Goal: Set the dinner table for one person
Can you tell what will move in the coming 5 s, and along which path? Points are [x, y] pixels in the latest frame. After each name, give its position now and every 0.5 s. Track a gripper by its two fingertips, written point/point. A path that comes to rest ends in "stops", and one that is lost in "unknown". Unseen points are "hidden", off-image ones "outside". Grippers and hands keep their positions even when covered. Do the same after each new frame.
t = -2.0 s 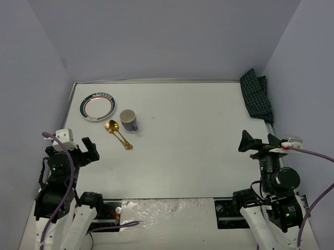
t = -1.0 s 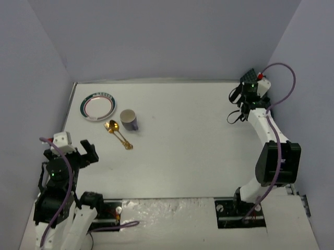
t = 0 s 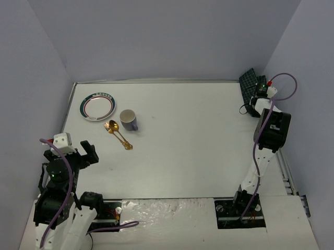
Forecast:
dark green plaid cloth: [256, 97] [225, 109] [198, 123] [198, 123] [198, 123] [198, 123] [197, 120] [195, 125] [195, 141] [194, 149] [192, 150]
robot's left gripper: [70, 151]/[92, 145] [71, 151]/[93, 145] [82, 143]/[103, 140] [133, 116]/[151, 117] [178, 111]/[195, 115] [186, 121]/[200, 127] [187, 123]/[192, 125] [177, 115]/[177, 115] [163, 120]/[163, 120] [160, 142]/[160, 142] [157, 126]/[166, 128]
robot's right gripper: [252, 107]/[252, 107] [214, 108]/[216, 108] [190, 130]/[206, 128] [225, 123]/[237, 130] [221, 124]/[232, 131] [220, 122]/[231, 128] [221, 121]/[227, 125] [230, 116]/[230, 116] [244, 103]/[245, 103] [228, 121]/[237, 124] [206, 120]/[217, 120]

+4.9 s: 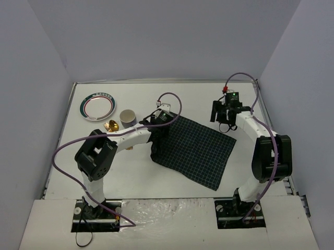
dark green plaid cloth: [192, 151] [190, 150] [189, 152] [189, 152] [189, 150] [189, 149] [189, 149] [189, 149] [198, 137] [204, 124] [207, 120]
robot's left gripper: [158, 131]/[164, 132] [147, 108]/[166, 111] [102, 124]/[123, 124] [79, 138]/[101, 134] [80, 138]/[101, 134] [80, 138]/[101, 134] [80, 138]/[102, 134] [81, 138]/[102, 134] [81, 138]/[102, 134] [83, 139]/[104, 136] [86, 139]/[107, 136]
robot's right gripper: [212, 120]/[223, 121] [198, 123]/[209, 120] [177, 132]/[187, 126] [154, 142]/[161, 133] [155, 137]/[163, 130] [187, 128]/[197, 123] [188, 120]/[196, 116] [191, 121]/[191, 121] [205, 111]/[205, 111] [215, 101]/[215, 101] [212, 98]/[220, 95]

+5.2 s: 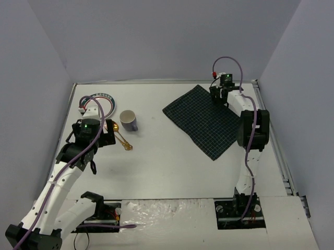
robot's left gripper: [89, 137]/[110, 135] [129, 111]/[148, 112] [168, 101]/[181, 101] [175, 106]/[180, 106] [171, 108]/[174, 108] [168, 107]/[170, 107] [168, 107]/[175, 106] [172, 102]/[181, 102] [186, 95]/[194, 95] [188, 102]/[196, 102] [187, 101]/[195, 101]
robot's right gripper: [217, 101]/[226, 99] [235, 106]/[248, 111] [233, 108]/[243, 115] [238, 115]/[242, 119] [242, 124]/[244, 127] [245, 125]/[247, 127] [242, 118]/[245, 122] [222, 113]/[228, 117] [204, 132]/[210, 136] [203, 137]/[208, 141] [204, 139]/[209, 143]

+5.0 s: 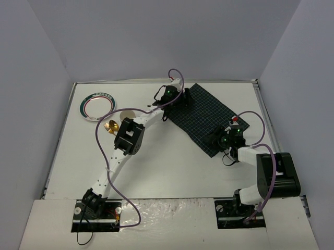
white plate with green rim: [98, 106] [98, 106] [98, 106] [98, 106] [98, 106] [98, 106] [98, 106] [98, 106] [98, 106] [95, 98] [131, 78]
robot's left gripper: [187, 101]/[195, 101] [187, 101]/[194, 101] [187, 101]/[194, 100] [186, 101]/[195, 100] [178, 77]/[193, 77] [103, 106]/[120, 99] [84, 133]/[90, 119] [88, 125]/[90, 117] [89, 117]/[89, 117] [85, 109]/[85, 109] [115, 86]/[115, 86]
robot's right gripper: [204, 139]/[209, 143] [204, 140]/[209, 144] [204, 141]/[210, 145] [205, 132]/[215, 137] [214, 114]/[229, 118] [222, 117]/[240, 121] [216, 121]/[233, 122] [215, 122]/[233, 123] [215, 122]/[233, 123] [215, 122]/[232, 123] [218, 121]/[234, 122]

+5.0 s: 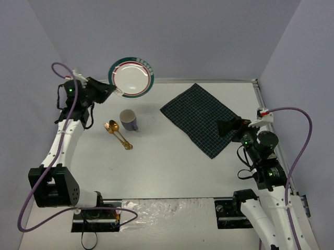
white plate with green rim: [131, 78] [189, 93] [204, 104] [203, 109] [203, 112] [202, 114] stops
robot's left gripper: [115, 86]/[115, 86] [176, 96]/[176, 96] [190, 106]/[190, 106] [189, 110]/[189, 110] [190, 113]/[190, 113] [189, 116]/[189, 116] [189, 117]/[190, 116] [186, 115]/[193, 108] [167, 106]/[182, 100] [105, 102]/[122, 98] [115, 114]/[127, 113]
robot's right gripper: [218, 121]/[234, 122] [226, 122]/[244, 124] [227, 126]/[245, 128] [226, 128]/[245, 129] [225, 129]/[244, 131] [225, 130]/[243, 132] [225, 130]/[243, 132] [225, 131]/[243, 132] [223, 128]/[242, 130] [214, 128]/[231, 128] [211, 128]/[228, 128]

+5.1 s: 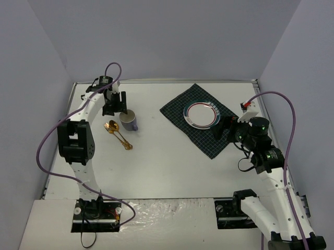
lavender mug: [128, 120] [130, 117] [138, 119] [150, 124] [149, 126] [149, 126] [149, 127] [152, 127] [175, 127] [223, 111] [237, 111]
robot's left gripper: [116, 115]/[127, 113] [122, 114]/[124, 114] [129, 115]/[129, 115] [141, 118]/[141, 118] [141, 121]/[141, 121] [142, 121]/[142, 121] [143, 122]/[143, 122] [140, 119]/[143, 121] [117, 110]/[129, 112] [92, 127]/[112, 126] [84, 130]/[105, 128]
robot's right gripper: [211, 128]/[228, 128] [210, 129]/[227, 128] [200, 131]/[216, 129] [170, 139]/[184, 128] [158, 135]/[170, 124] [156, 136]/[164, 127] [156, 132]/[158, 130] [159, 135]/[160, 134] [175, 133]/[177, 132] [226, 119]/[228, 119] [240, 119]/[241, 119]

